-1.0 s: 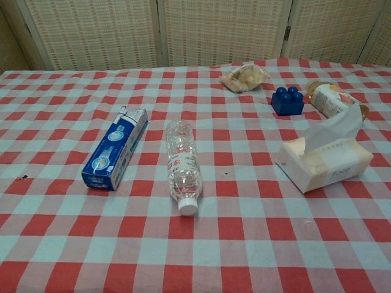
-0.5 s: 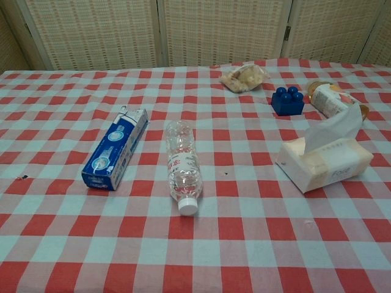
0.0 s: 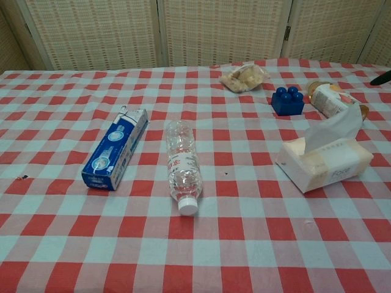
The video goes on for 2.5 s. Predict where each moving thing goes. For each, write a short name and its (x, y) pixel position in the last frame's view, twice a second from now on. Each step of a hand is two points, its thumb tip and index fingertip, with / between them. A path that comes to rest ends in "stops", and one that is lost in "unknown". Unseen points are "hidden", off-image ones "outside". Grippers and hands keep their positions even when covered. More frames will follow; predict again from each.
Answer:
white tissue sheet: (334, 131) (332, 132) (327, 131) (348, 107) hidden (384, 209)
right robot hand: (390, 119)/(371, 83) (337, 146)/(324, 114) (338, 130)/(335, 117) (376, 80)/(376, 69) outside outside

